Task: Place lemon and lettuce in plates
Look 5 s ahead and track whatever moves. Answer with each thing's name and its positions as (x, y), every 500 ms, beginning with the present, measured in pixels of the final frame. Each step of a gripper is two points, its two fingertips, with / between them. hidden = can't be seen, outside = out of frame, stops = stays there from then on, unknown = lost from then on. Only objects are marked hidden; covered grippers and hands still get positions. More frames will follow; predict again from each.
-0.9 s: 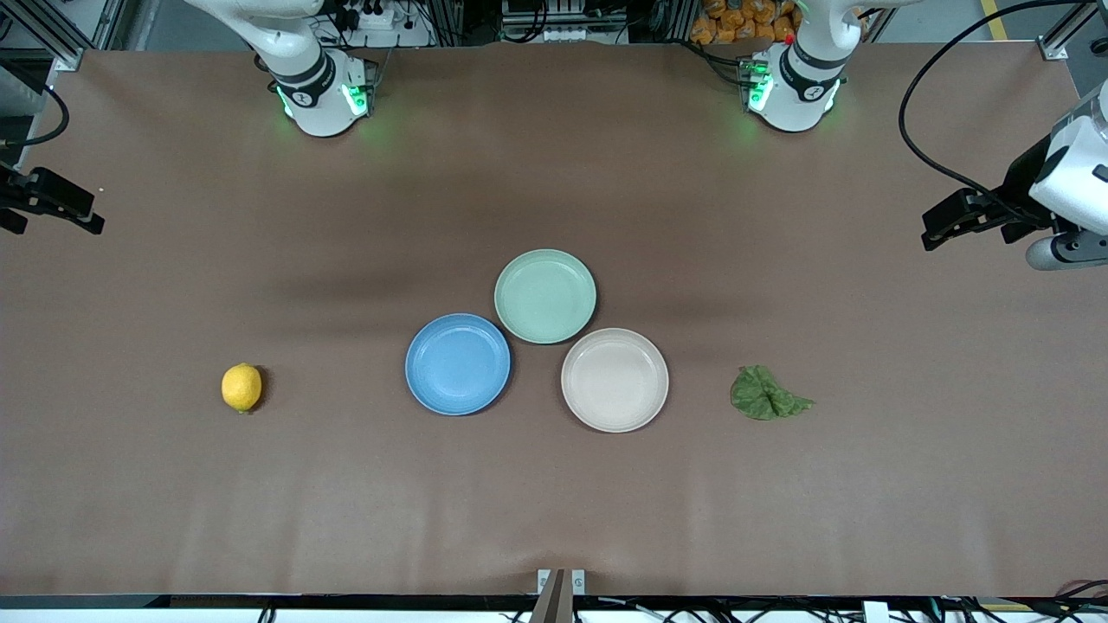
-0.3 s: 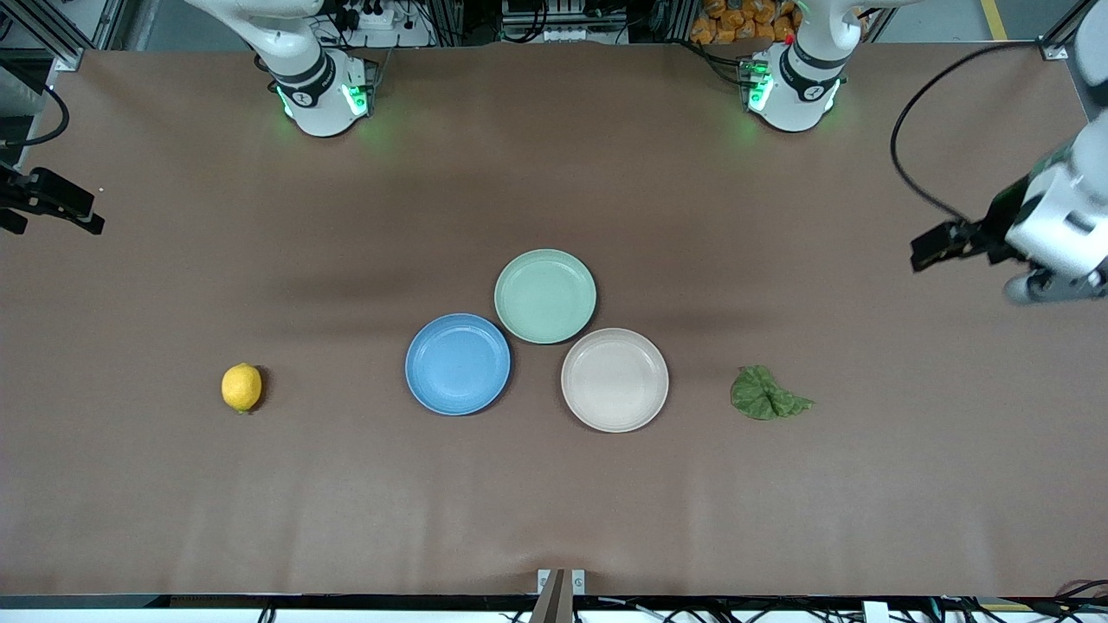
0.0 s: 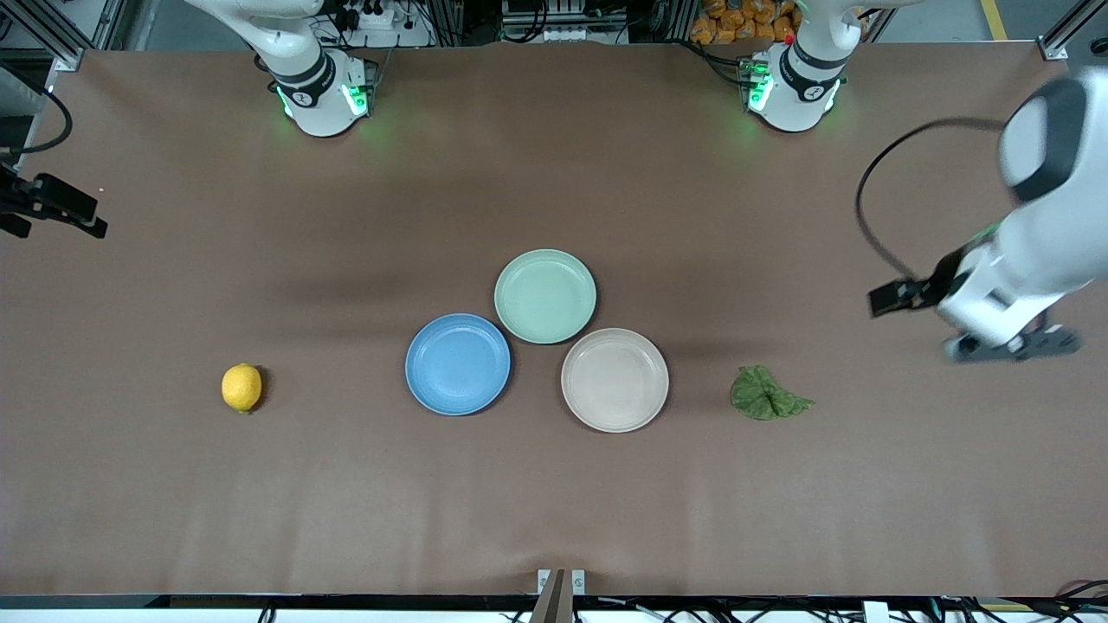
yellow lemon: (242, 388) (242, 388) (242, 388) (242, 388) (242, 388) (241, 388) (246, 389) (292, 386) (370, 375) (434, 368) (469, 362)
green lettuce leaf: (767, 395) (767, 395) (767, 395) (764, 393) (768, 393) (778, 389) (782, 385) (757, 377) (714, 365) (667, 361) (634, 359)
robot's left gripper: (871, 315)/(934, 309) (810, 382)/(861, 377) (765, 394)/(812, 387) (756, 396)/(793, 389) (768, 395)/(774, 394) (779, 400)/(781, 399) (793, 388)/(795, 388) (759, 378)/(761, 377) (716, 365)/(718, 364) (666, 359)/(668, 359) (636, 358)/(638, 357)
robot's right gripper: (33, 233)/(103, 233) (88, 302)/(148, 303) (142, 346)/(194, 347) (181, 381)/(228, 383) (208, 385)/(251, 388) (228, 385)/(256, 387) (233, 387)/(260, 389) (272, 383)/(298, 389) (361, 370)/(387, 380) (426, 358)/(452, 371) (459, 354)/(486, 368)

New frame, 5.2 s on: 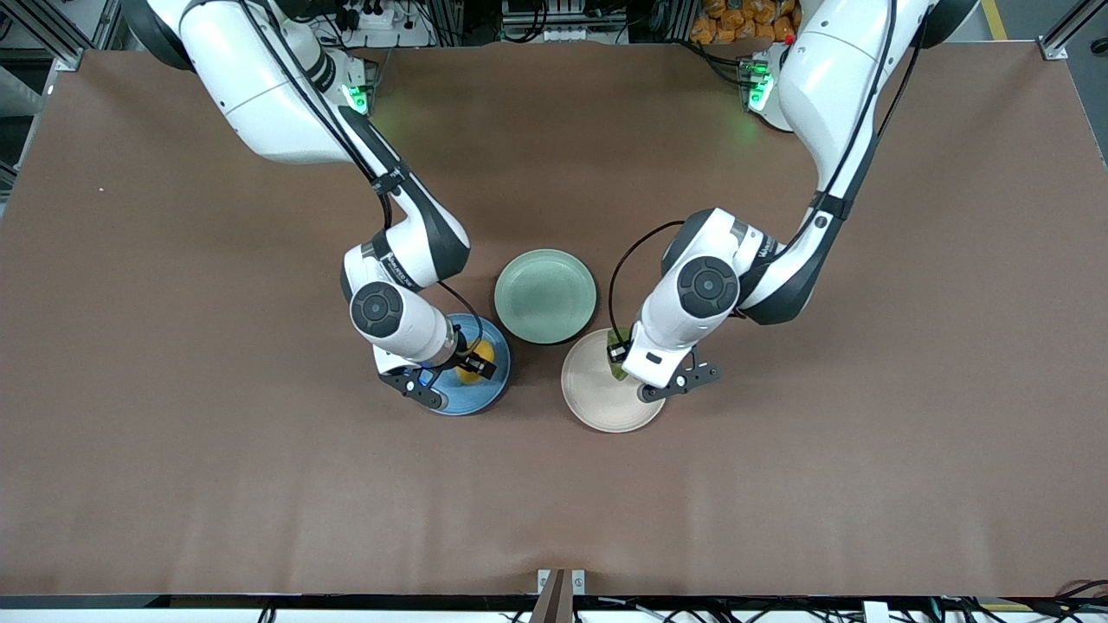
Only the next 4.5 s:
robot's left gripper: (630, 356)/(632, 355) (611, 363)/(645, 352) (698, 342)/(753, 321) (817, 292)/(883, 275) (897, 266)/(966, 247) (895, 260)/(961, 241) (885, 256)/(954, 242) (890, 253)/(961, 244) stops
robot's right gripper: (456, 354)/(486, 369) (404, 374)/(443, 391) (306, 385)/(347, 396) (277, 349)/(321, 354) (256, 312)/(303, 316) (186, 299)/(244, 299) (110, 268)/(180, 263) (76, 252)/(148, 244) (51, 245)/(125, 239) (49, 244)/(122, 239)

